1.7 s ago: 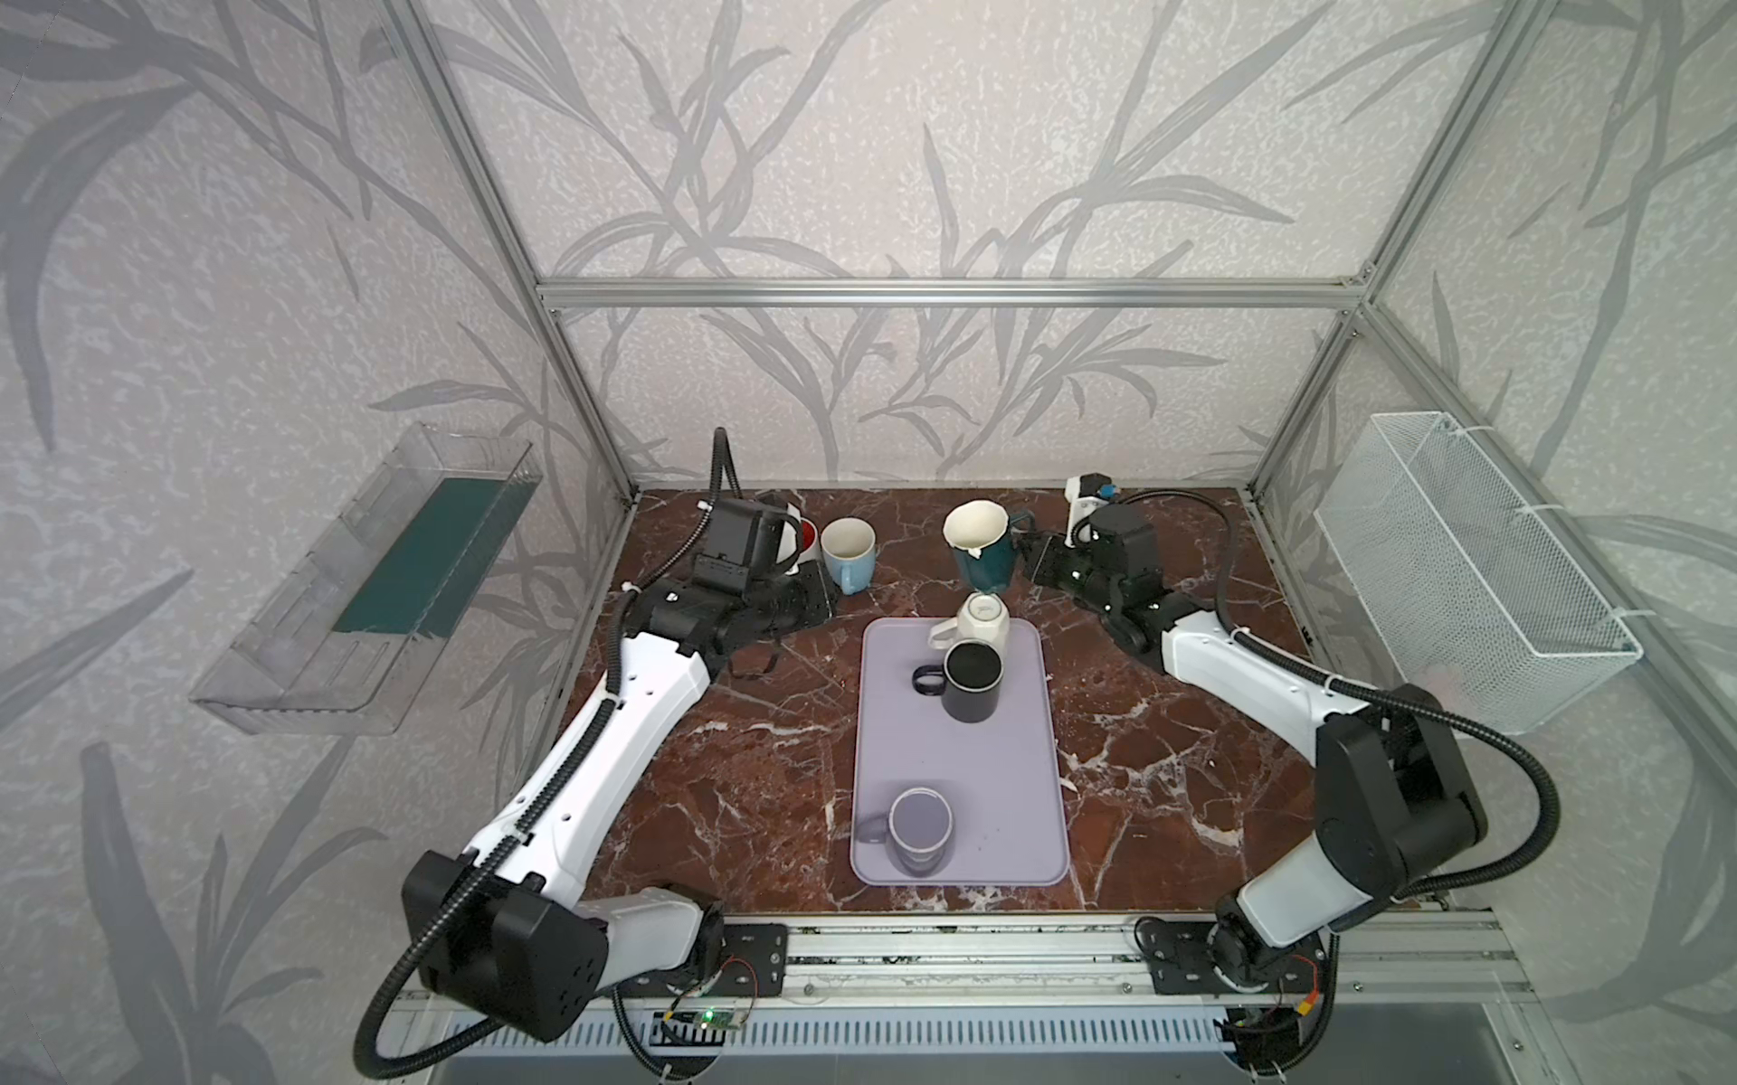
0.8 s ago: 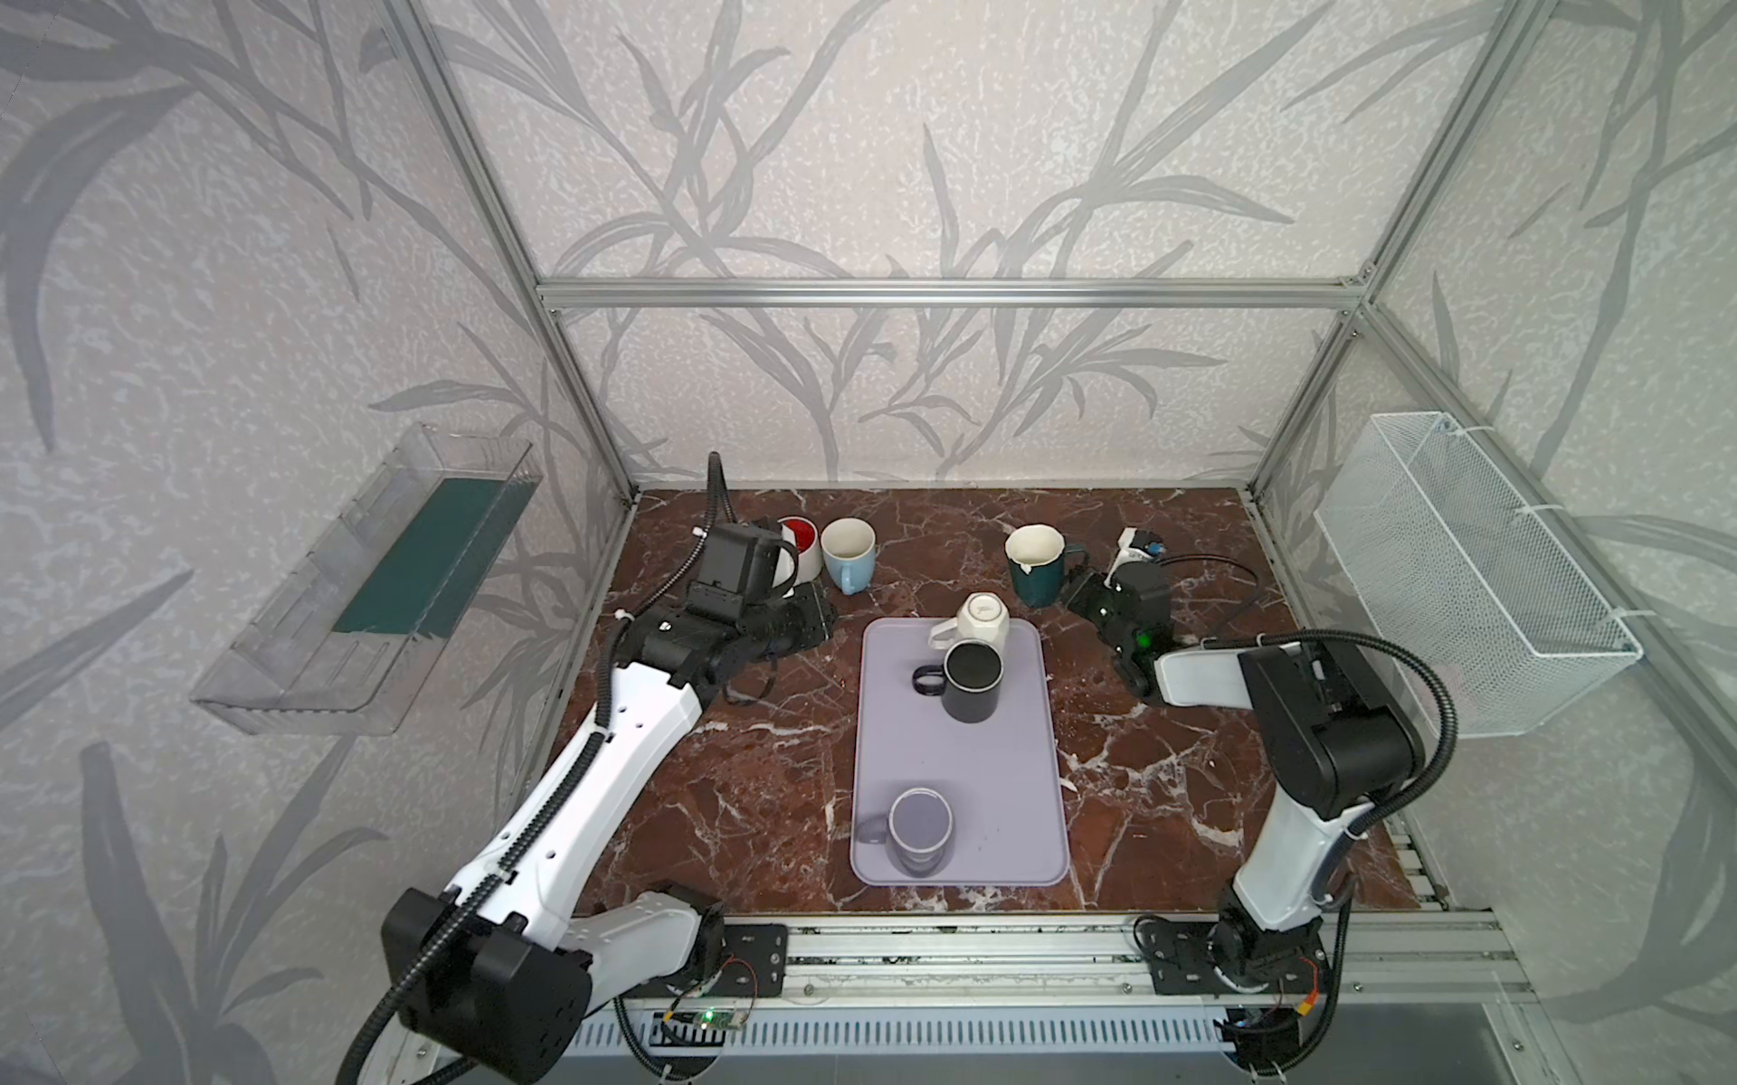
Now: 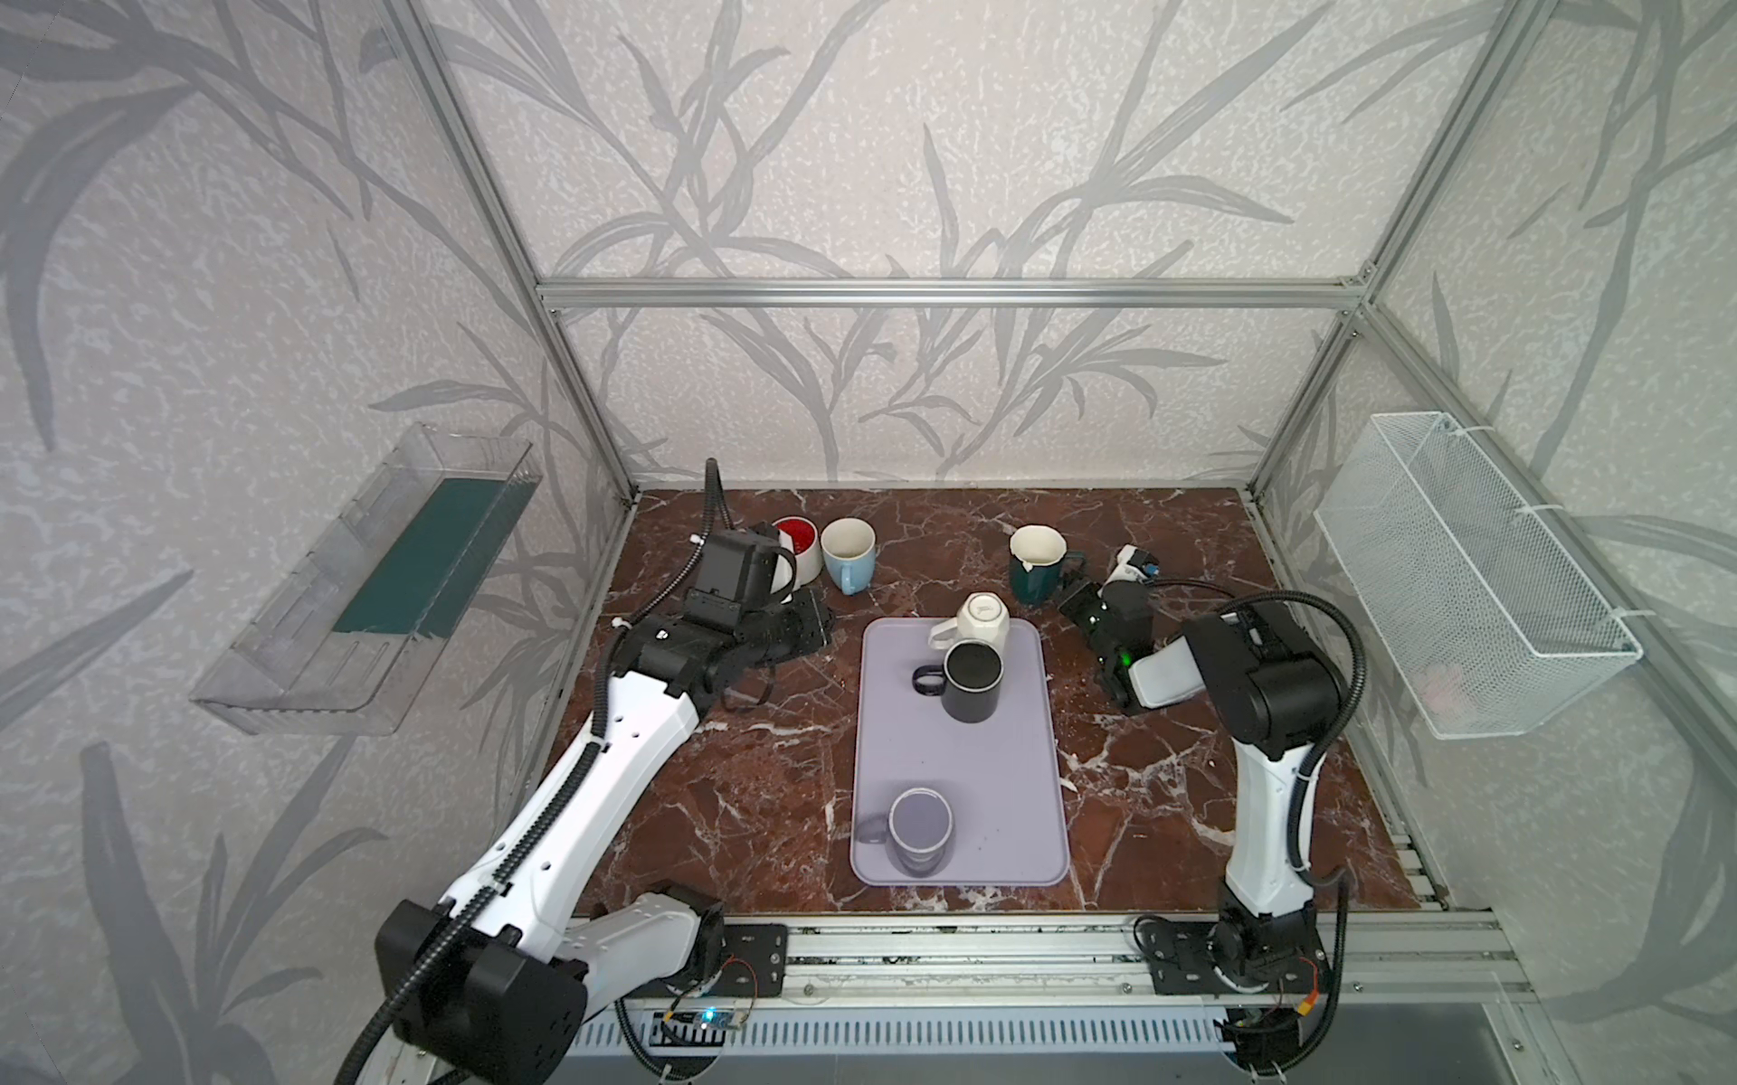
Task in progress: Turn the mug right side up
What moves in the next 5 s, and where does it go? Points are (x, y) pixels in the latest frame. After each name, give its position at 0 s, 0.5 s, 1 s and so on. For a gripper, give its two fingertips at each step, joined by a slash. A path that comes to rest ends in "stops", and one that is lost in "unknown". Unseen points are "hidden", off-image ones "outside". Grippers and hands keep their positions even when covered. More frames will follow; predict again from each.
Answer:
robot's right gripper: (1071, 571)/(1073, 573) (1067, 566)/(1078, 576) (1071, 563)/(1087, 576) (1082, 555)/(1103, 565) (1076, 532)/(1094, 540) (1067, 540)/(1085, 547) (1068, 534)/(1084, 540) (1069, 544)/(1085, 548) (1073, 566)/(1089, 570) (1054, 579)/(1077, 582) (1032, 577)/(1057, 582)

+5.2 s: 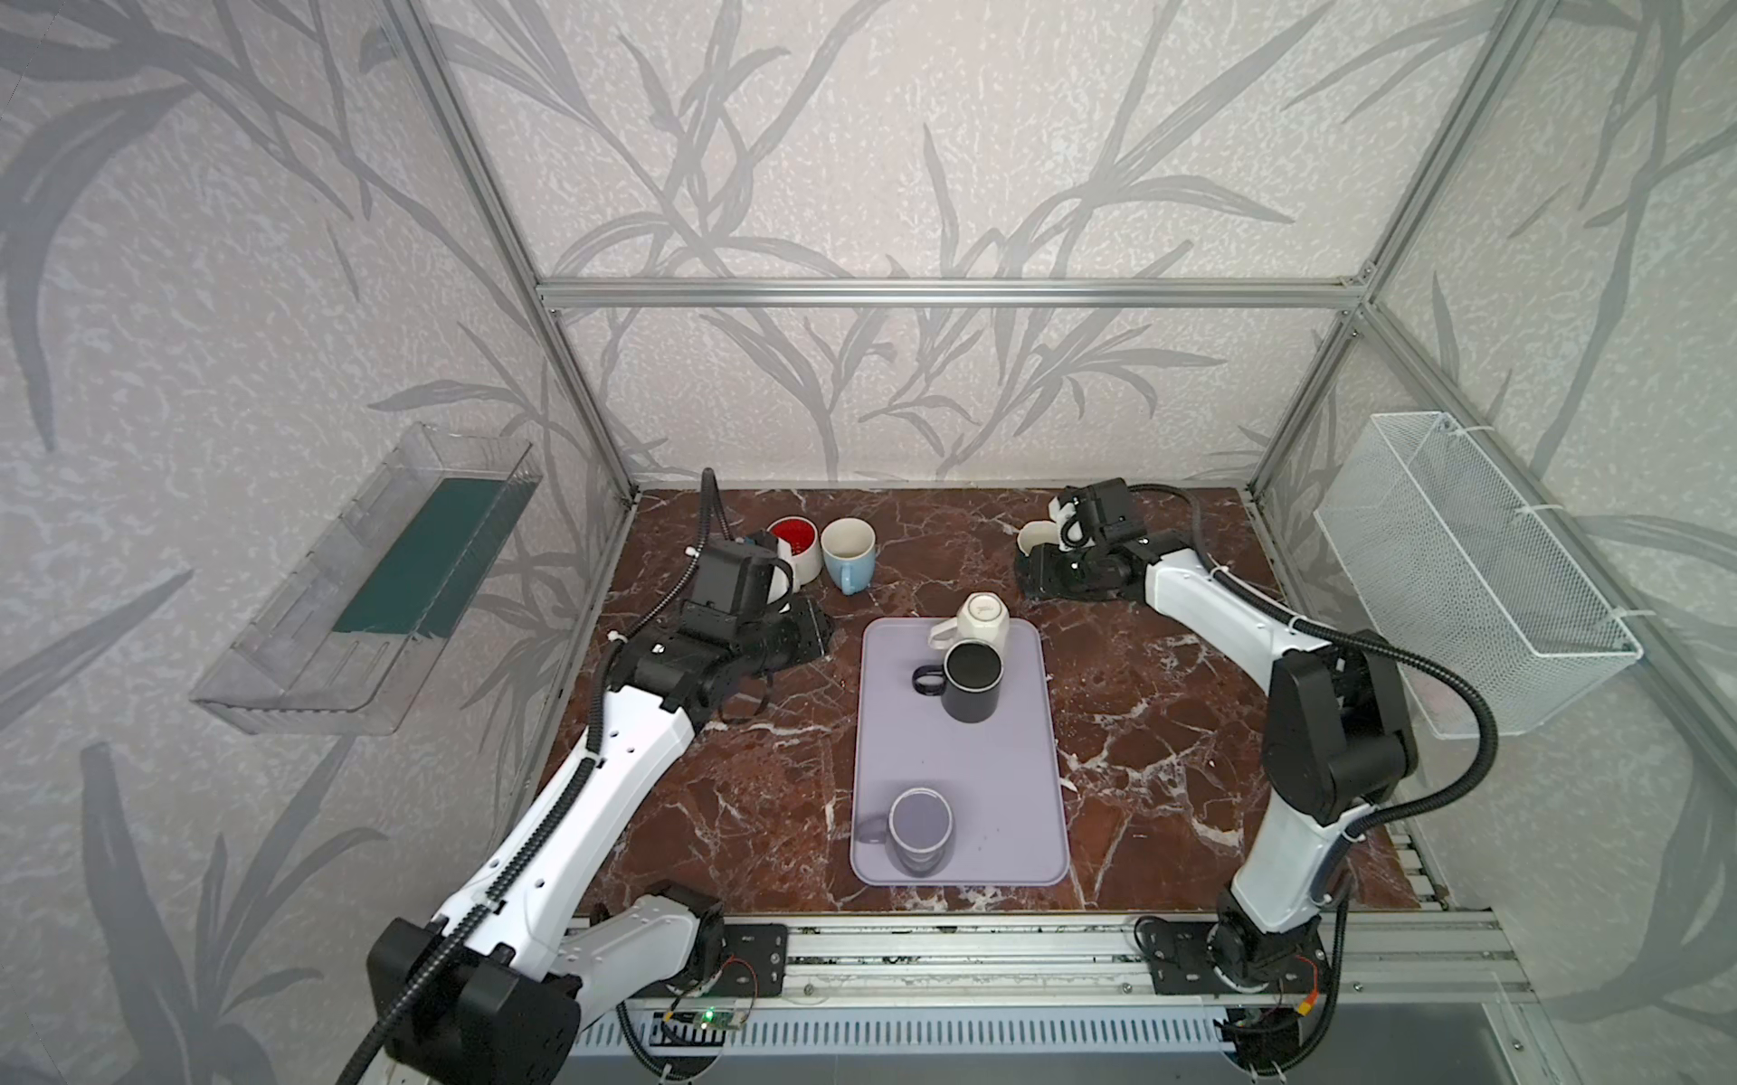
dark green mug: (1042, 559) (1042, 559) (1042, 559) (1040, 559) (1039, 558) (1035, 555) (1020, 550) (996, 542) (968, 535) (942, 539) (923, 546)
robot's left gripper: (823, 628)/(835, 624) (819, 632)/(832, 629) (819, 634)/(831, 630) (816, 639)/(829, 635) (815, 639)/(827, 636) (812, 639)/(825, 635) (811, 641)/(823, 638) (806, 644)/(817, 642) (801, 645)/(812, 643) stops
robot's right gripper: (1021, 576)/(1049, 580) (1017, 584)/(1046, 587) (1022, 580)/(1048, 582) (1028, 577)/(1050, 579) (1030, 578)/(1044, 579) (1034, 572)/(1044, 572) (1022, 569)/(1031, 569) (999, 543)/(1009, 543) (974, 538)/(984, 537) (946, 543)/(955, 542) (923, 554)/(932, 553)

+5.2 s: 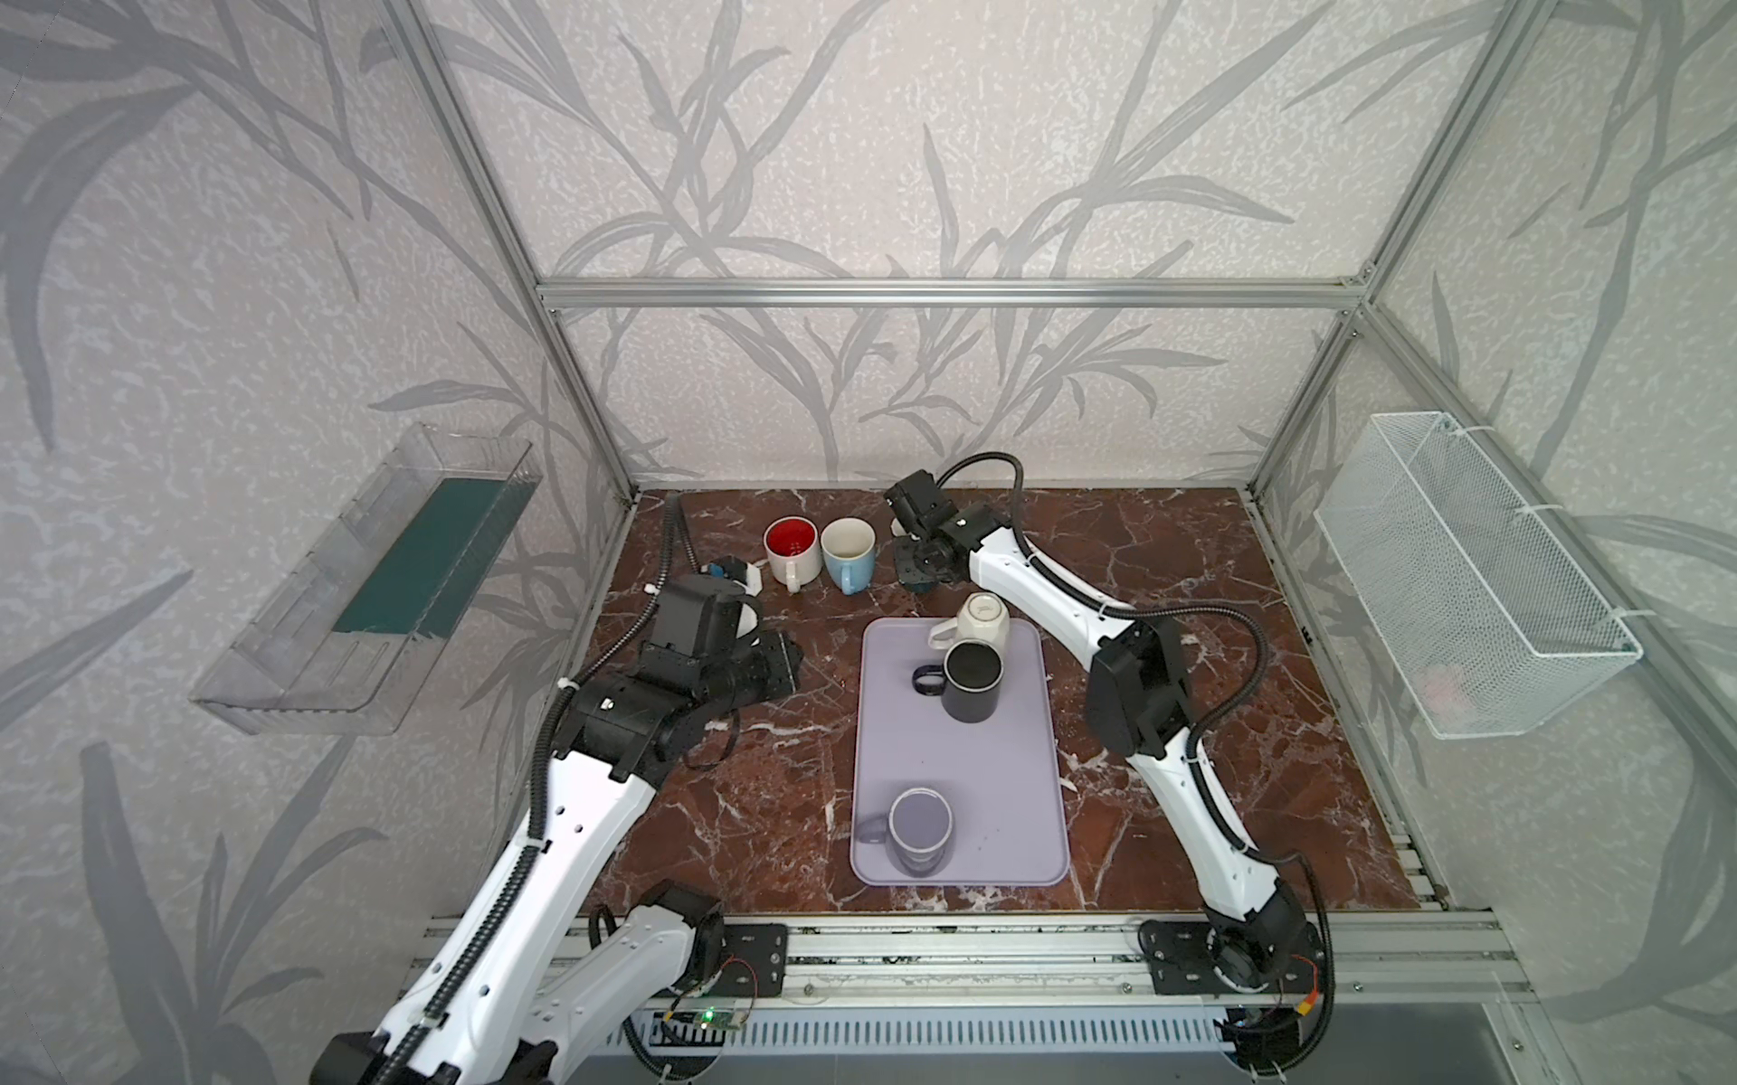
robot's left gripper: (792, 654)/(802, 651) (787, 656)/(797, 654) (786, 656)/(797, 653) (785, 657)/(796, 654) (783, 658)/(795, 656) (776, 679)/(787, 675) (759, 700)/(769, 693) stops
robot's right gripper: (919, 558)/(929, 557) (912, 561)/(921, 560) (917, 570)/(926, 570) (910, 566)/(931, 564) (915, 556)/(940, 552) (909, 584)/(930, 565) (873, 749)/(878, 717) (870, 845)/(868, 811) (871, 845)/(867, 813) (876, 837)/(872, 812) (881, 823)/(879, 812)

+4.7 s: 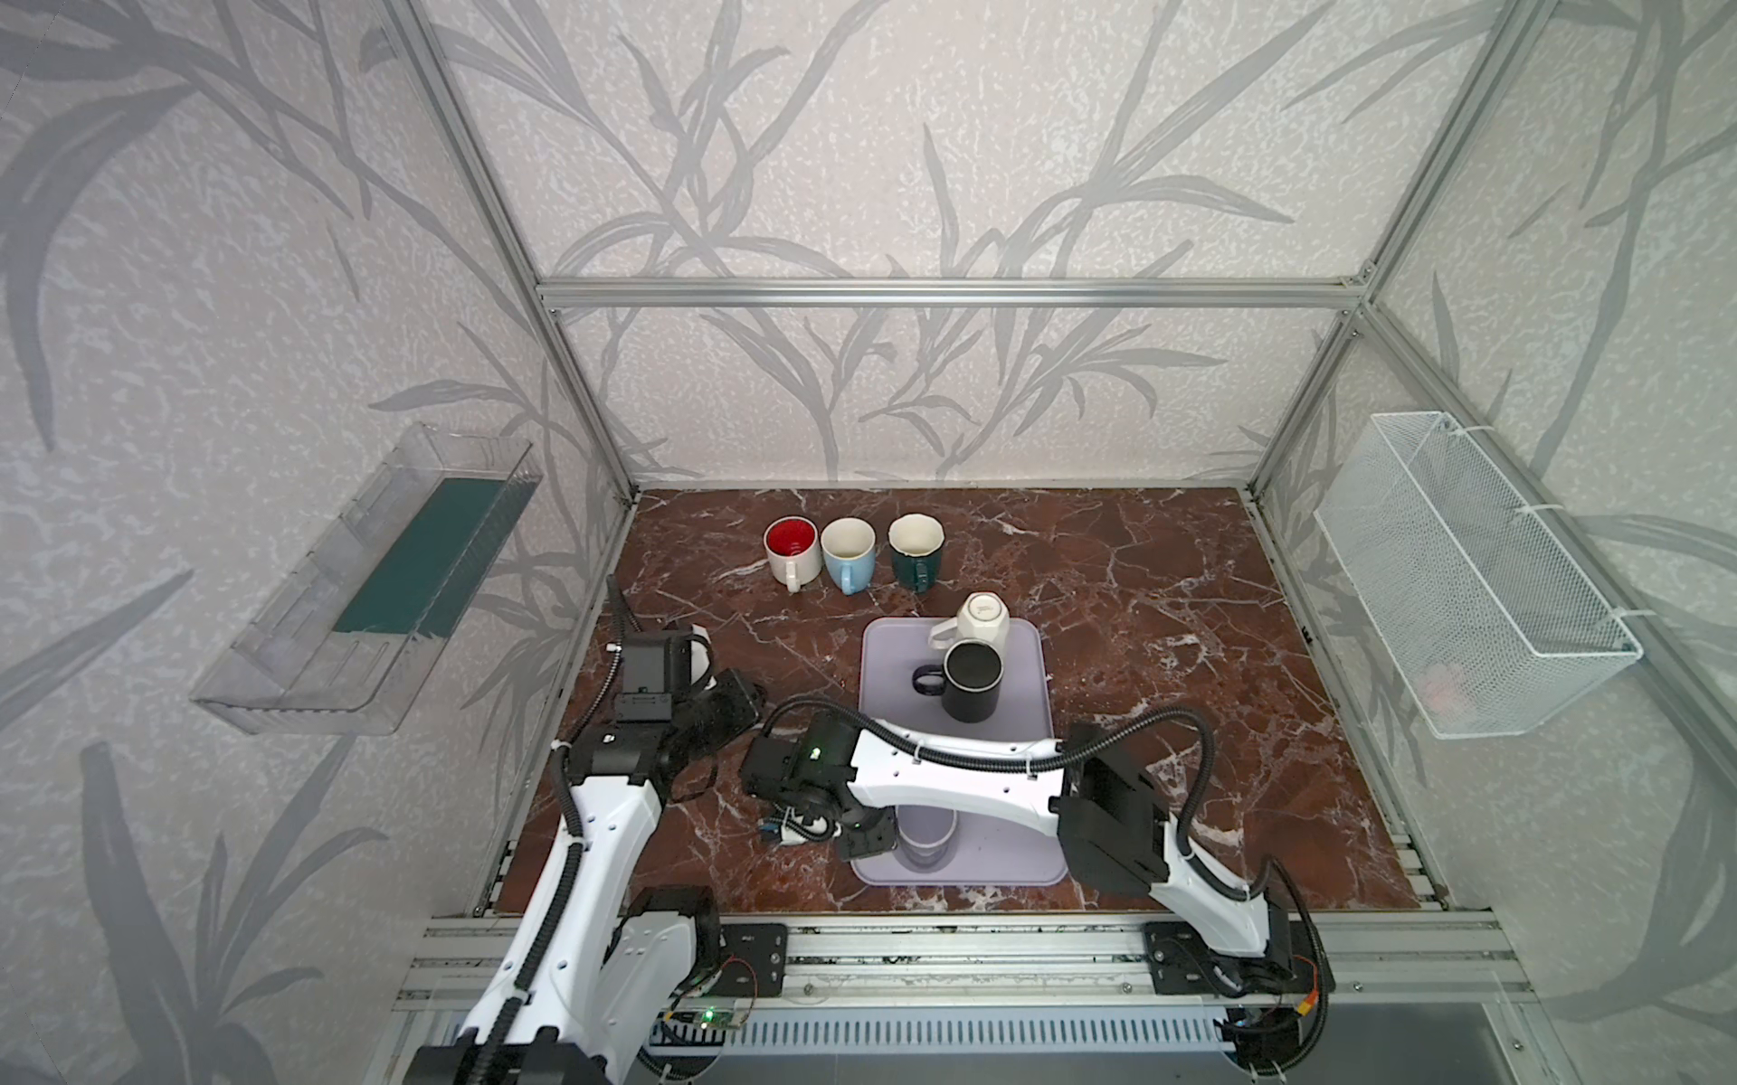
lavender mug: (923, 827) (921, 796) (922, 764) (932, 736) (930, 722) (915, 727) (902, 735) (892, 741) (889, 738) stops
robot's left gripper: (756, 699)/(765, 692) (756, 691)/(765, 684) (756, 689)/(766, 683) (764, 680)/(772, 673) (804, 672)/(812, 665) (841, 717)/(850, 707) (852, 730)/(857, 711) (854, 728)/(858, 705) (855, 743)/(859, 719) stops
robot's right gripper: (879, 832)/(875, 812) (882, 814)/(880, 803) (874, 751)/(875, 740) (903, 720)/(906, 709) (902, 713)/(906, 703) (892, 707)/(895, 695) (883, 720)/(885, 709) (874, 732)/(876, 721) stops

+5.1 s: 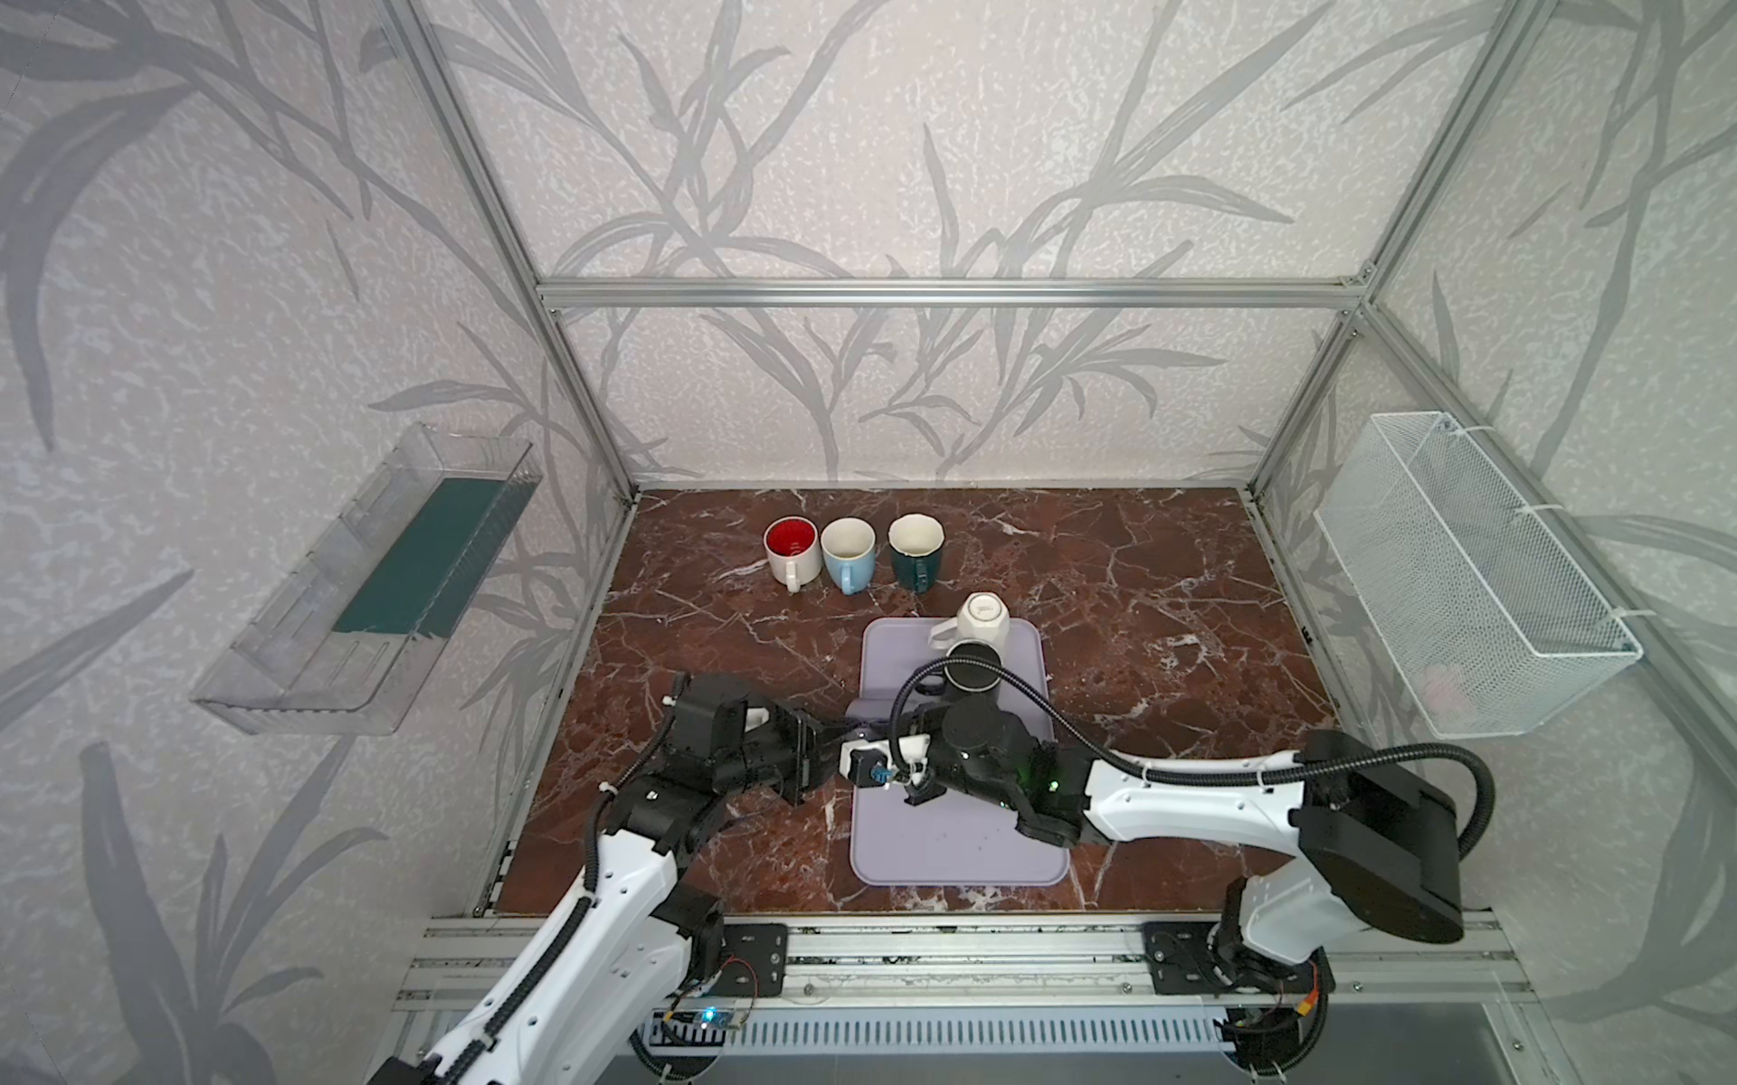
lavender mug: (885, 727) (885, 727) (882, 729) (885, 730) (884, 726) (872, 714) (854, 701) (824, 702) (794, 693) (775, 673) (752, 637)
robot's left gripper: (858, 741)/(859, 725) (859, 743)/(860, 726) (857, 745)/(858, 736) (858, 743)/(859, 735) (856, 732)/(859, 724) (851, 706)/(855, 700) (830, 708)/(836, 703) (811, 705)/(817, 702) (781, 700)/(789, 696) (764, 667)/(771, 665) (742, 637)/(749, 635)
robot's right gripper: (864, 738)/(865, 726) (865, 740)/(866, 729) (863, 751)/(864, 740) (865, 752)/(866, 741) (878, 746)/(882, 730) (906, 717)/(912, 702) (953, 665)/(963, 652) (970, 650)/(980, 638) (978, 643)/(988, 632) (988, 636)/(999, 626) (997, 633)/(1008, 623)

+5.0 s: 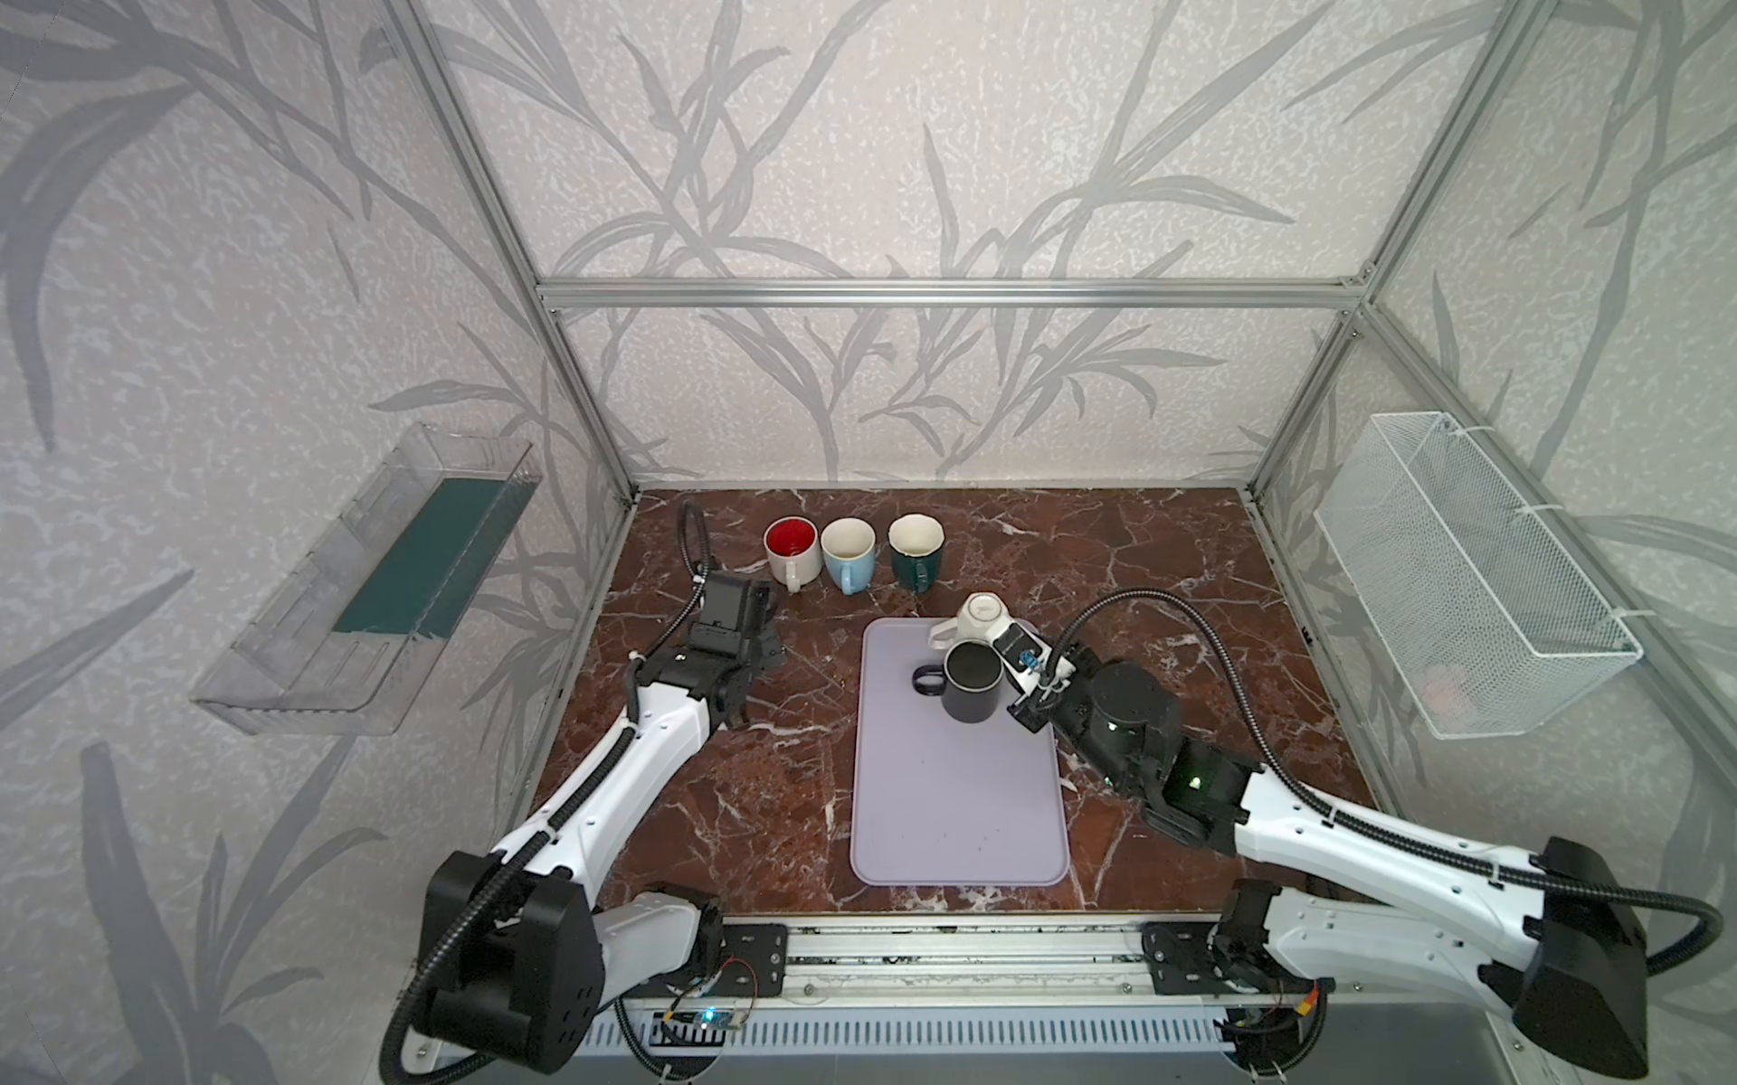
lavender mug: (752, 637) (734, 606) (726, 584) (730, 570) stops
robot's left gripper: (742, 637)/(749, 634) (727, 615)/(734, 613) (714, 601)/(721, 600) (722, 570)/(729, 569) (726, 562)/(732, 561) (728, 556)/(734, 555) (728, 558)/(734, 558) (721, 556)/(736, 556) (712, 548)/(731, 548) (700, 536)/(723, 532) (739, 605)/(763, 599)
robot's right gripper: (997, 633)/(1008, 623) (1006, 630)/(1017, 621) (1015, 630)/(1026, 620) (1021, 627)/(1032, 618) (1023, 626)/(1034, 617) (1023, 626)/(1034, 617) (1021, 627)/(1033, 618) (1021, 627)/(1032, 618) (1020, 629)/(1032, 619) (994, 651)/(1007, 635) (913, 678)/(918, 657)

